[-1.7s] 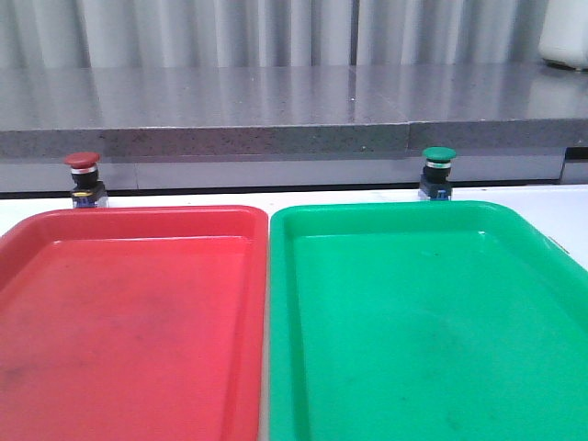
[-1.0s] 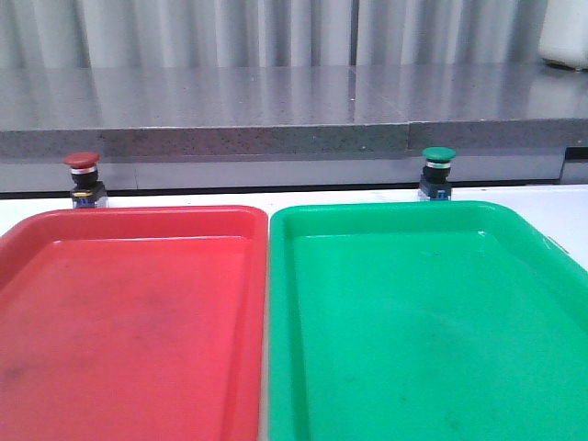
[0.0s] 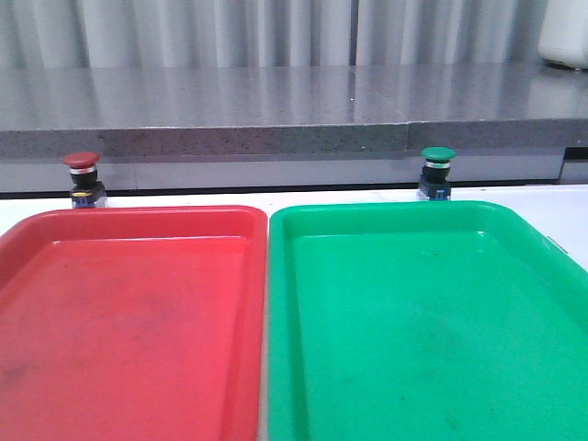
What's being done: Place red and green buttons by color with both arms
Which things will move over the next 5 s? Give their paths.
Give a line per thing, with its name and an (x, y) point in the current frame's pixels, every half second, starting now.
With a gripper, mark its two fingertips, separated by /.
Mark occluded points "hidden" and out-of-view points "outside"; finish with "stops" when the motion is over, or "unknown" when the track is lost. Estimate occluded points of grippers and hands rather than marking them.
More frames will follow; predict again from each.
red push button: (86, 183) (86, 183) (86, 183) (86, 183) (86, 183) (86, 183) (81, 169) (73, 146) (85, 197) (92, 267) (93, 276)
robot's left gripper: outside outside outside outside outside (43, 151)/(98, 153) (77, 172)/(107, 172) (59, 85)/(88, 86) (78, 168)/(110, 173) (99, 241)/(131, 247) (97, 257)/(135, 265)

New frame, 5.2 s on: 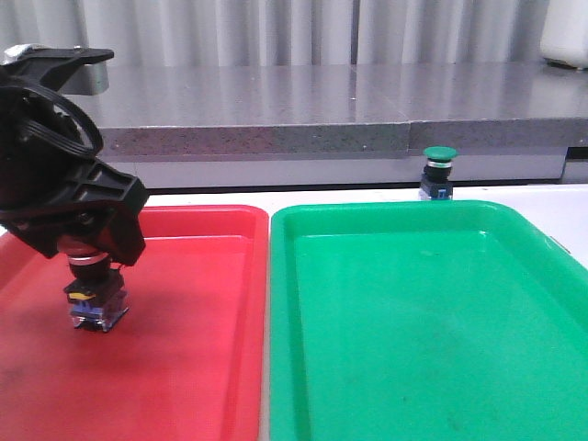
green push button: (437, 176) (437, 176) (437, 176) (437, 176) (437, 176) (437, 176) (437, 176) (437, 176) (437, 176) (440, 171) (439, 119)
robot's left gripper: (88, 258)/(143, 270) (49, 87)/(82, 88) outside outside outside stops
robot's right gripper: outside outside outside outside outside outside (509, 22)/(579, 17) (418, 127)/(472, 131) (405, 166)/(454, 170) (421, 166)/(452, 168) (424, 82)/(458, 85)

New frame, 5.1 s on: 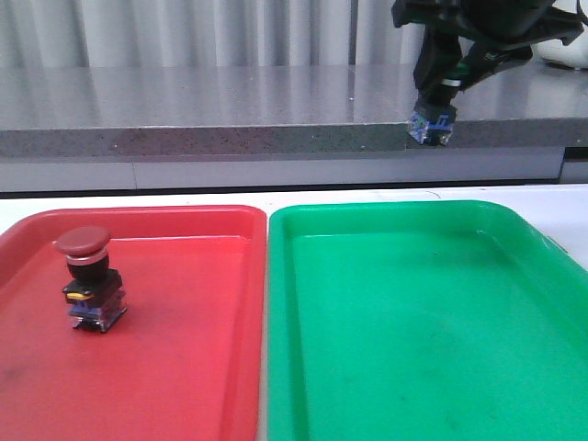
green push button: (438, 104) (433, 266) (442, 275) (446, 279) stops
robot's right gripper: (415, 86)/(451, 89) (396, 244)/(436, 238) (407, 263)/(447, 254) (402, 243)/(452, 232) (517, 3)/(529, 3) outside outside outside stops

